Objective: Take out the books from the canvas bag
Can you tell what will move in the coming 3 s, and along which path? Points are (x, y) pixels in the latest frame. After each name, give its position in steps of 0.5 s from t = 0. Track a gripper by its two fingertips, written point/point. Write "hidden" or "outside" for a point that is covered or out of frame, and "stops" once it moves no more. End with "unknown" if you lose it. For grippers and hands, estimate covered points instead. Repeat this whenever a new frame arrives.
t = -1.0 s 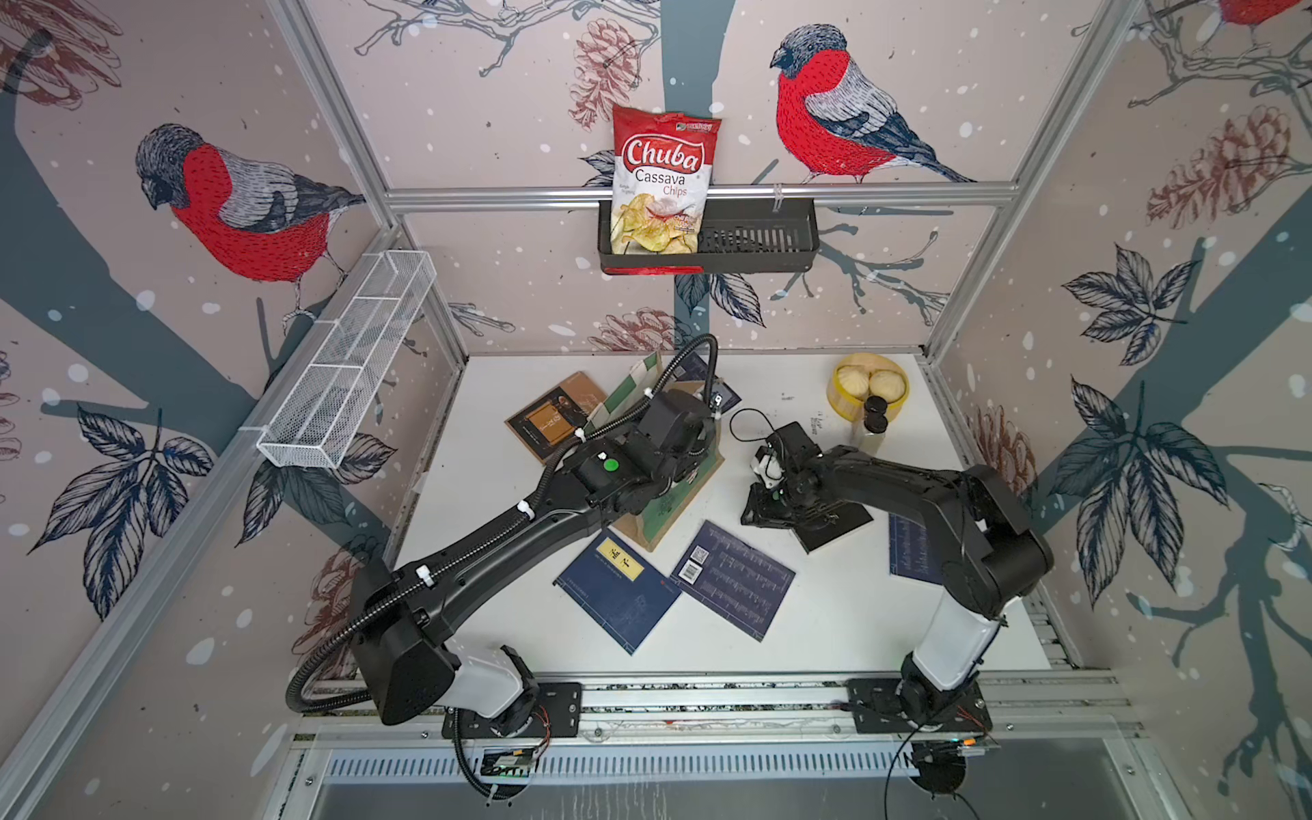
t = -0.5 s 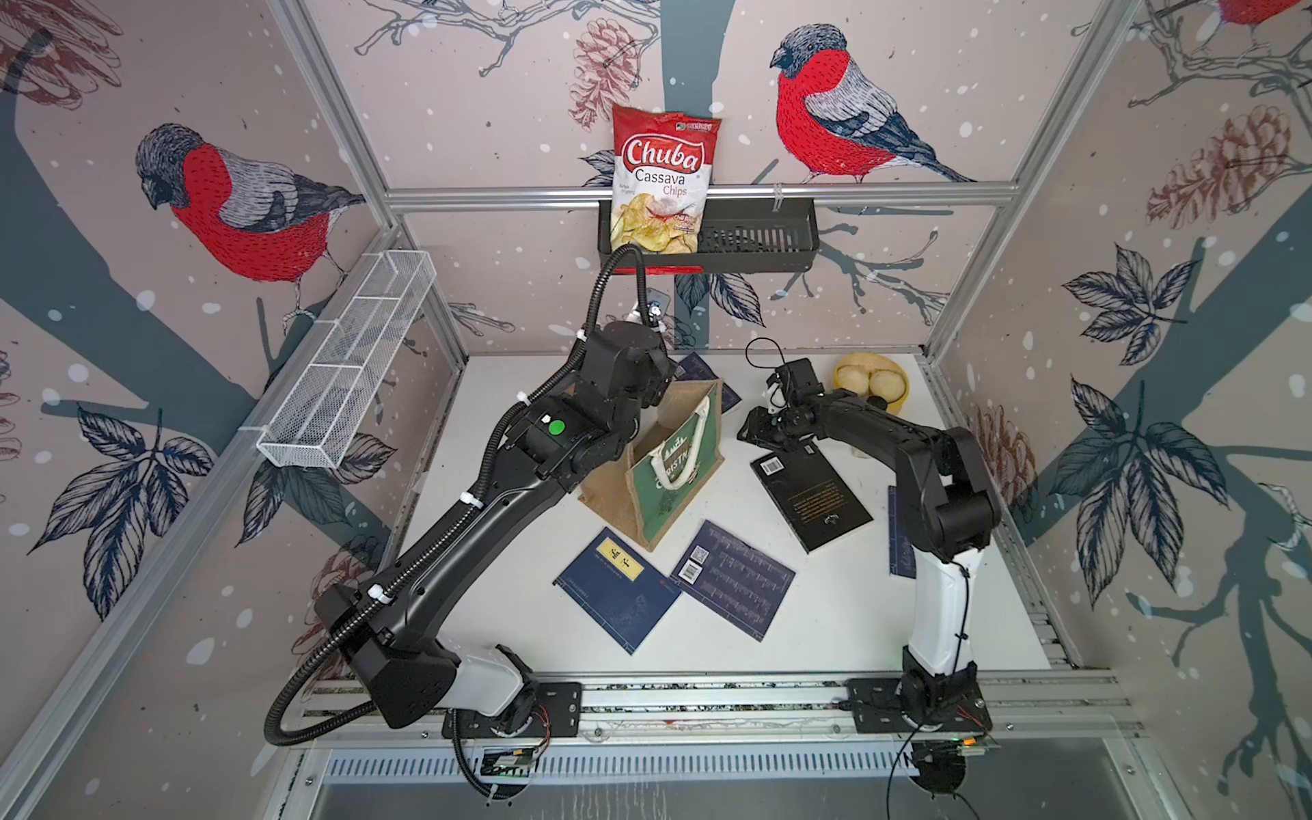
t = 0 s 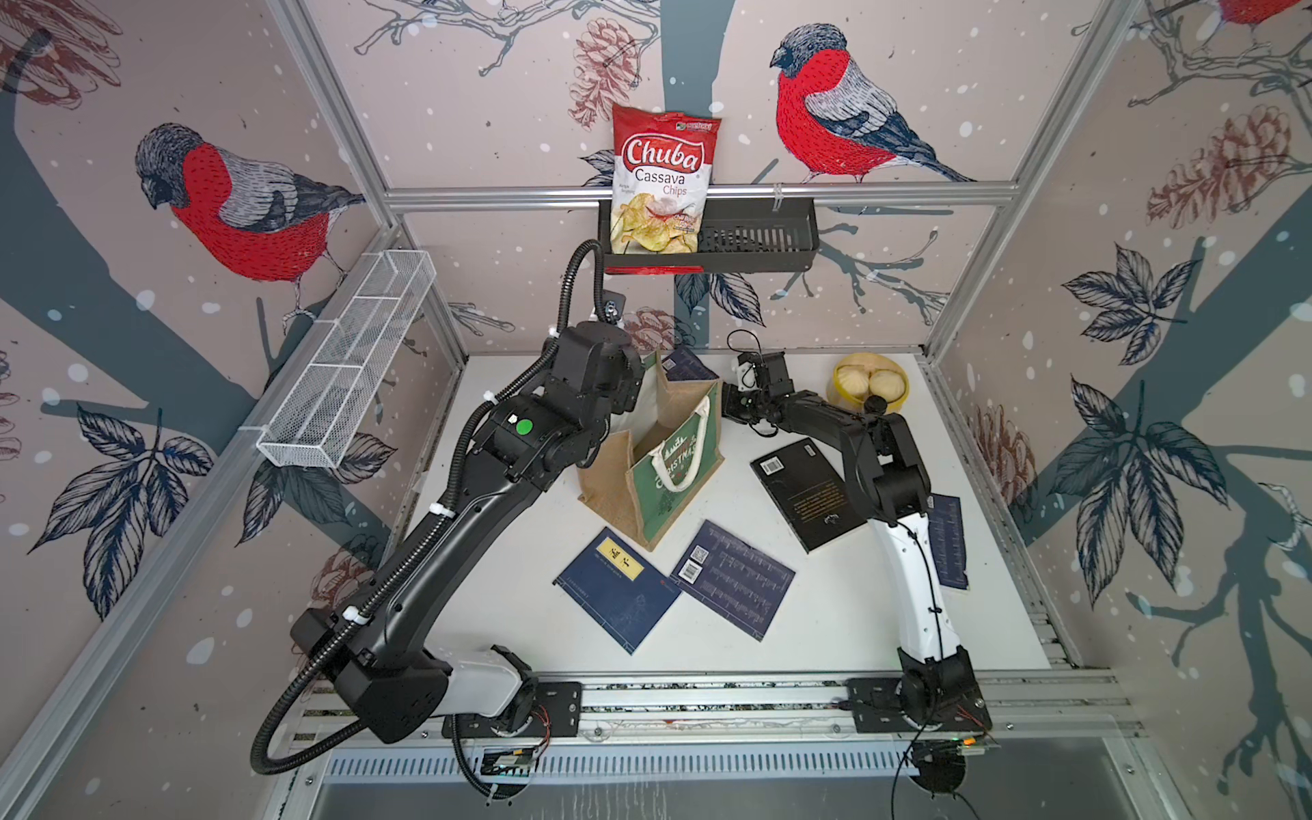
robot's left gripper: (566, 346)/(622, 361) (550, 372)/(606, 383) (489, 398)/(548, 389) (486, 485)/(541, 473) (501, 458)/(553, 455) stops
robot's right gripper: (705, 406)/(717, 411) (718, 391)/(733, 399) (778, 383)/(802, 396) (851, 419)/(889, 434) (877, 460)/(927, 478) (890, 452)/(940, 473) (881, 453)/(932, 469)

